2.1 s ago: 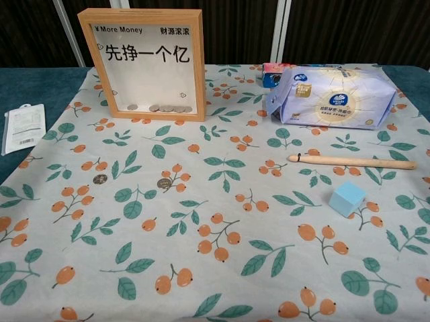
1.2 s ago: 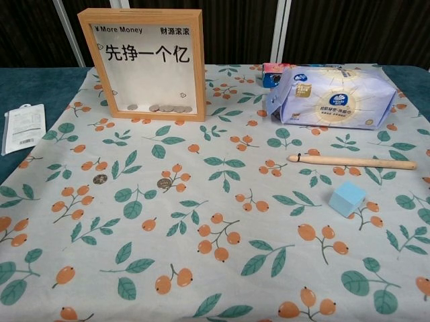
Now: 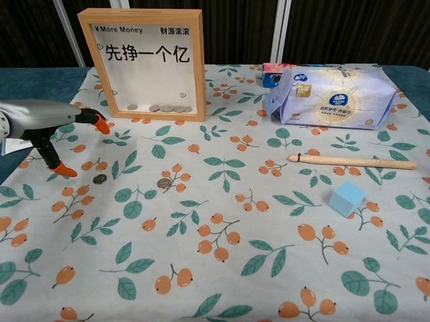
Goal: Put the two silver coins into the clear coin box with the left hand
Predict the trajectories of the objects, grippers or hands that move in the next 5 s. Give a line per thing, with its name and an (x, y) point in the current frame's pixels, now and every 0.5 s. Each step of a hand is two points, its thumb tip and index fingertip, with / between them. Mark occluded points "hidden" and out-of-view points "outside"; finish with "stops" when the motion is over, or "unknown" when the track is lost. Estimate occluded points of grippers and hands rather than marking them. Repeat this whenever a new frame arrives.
silver coin: (100, 179) (100, 179) (100, 179) (99, 179) (98, 178) (101, 174) (99, 170) (79, 120) (48, 54) hidden hidden
left robot hand: (77, 175)/(108, 133) (92, 178)/(121, 138) (100, 181)/(128, 141) (100, 184)/(127, 144) (99, 185)/(125, 146) (103, 178)/(118, 160) (102, 173)/(101, 170) (84, 124)/(82, 121) (56, 59)/(54, 55) outside outside

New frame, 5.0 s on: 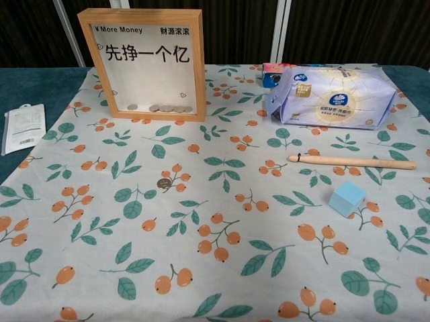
silver coin: hidden (130, 3) (134, 5) (139, 6) (141, 5) (140, 3) (142, 7) (130, 107) stops
left robot hand: outside (133, 3)/(132, 0) (138, 5)/(136, 0) (142, 7)/(142, 1) (144, 5)/(144, 1) (138, 0)/(146, 7) (140, 0)/(147, 8) (142, 1)/(148, 7) outside outside (155, 150)/(178, 124)

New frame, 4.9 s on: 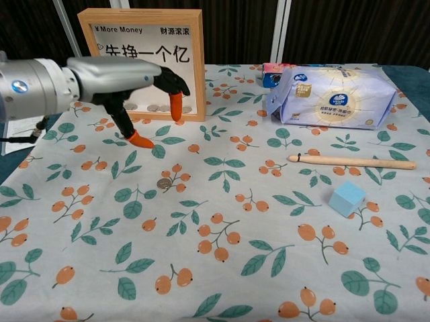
silver coin: (164, 183) (164, 183) (164, 183) (165, 183) (166, 182) (164, 181) (161, 178) (161, 166) (163, 102) hidden hidden
left robot hand: (153, 146)/(177, 120) (164, 175)/(188, 146) (162, 186)/(186, 157) (164, 188)/(188, 159) (167, 188)/(183, 166) (166, 188)/(170, 177) (165, 183)/(163, 177) (166, 171)/(163, 166) (169, 108)/(166, 103) outside outside

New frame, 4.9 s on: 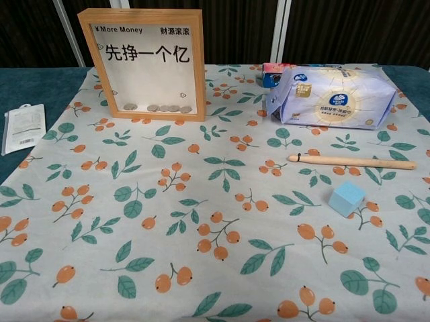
left robot hand: outside outside outside outside (139, 7)/(138, 2) (140, 8)/(139, 3) (141, 8)/(141, 3) (143, 8)/(145, 5) (144, 7)/(145, 6) stops

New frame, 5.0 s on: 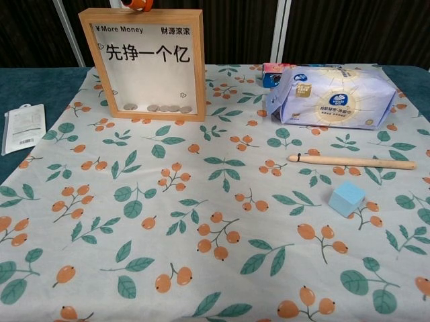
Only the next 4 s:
silver coin: (140, 4) (141, 4) (141, 5) (142, 6) (143, 8) (170, 68) (187, 108) stops

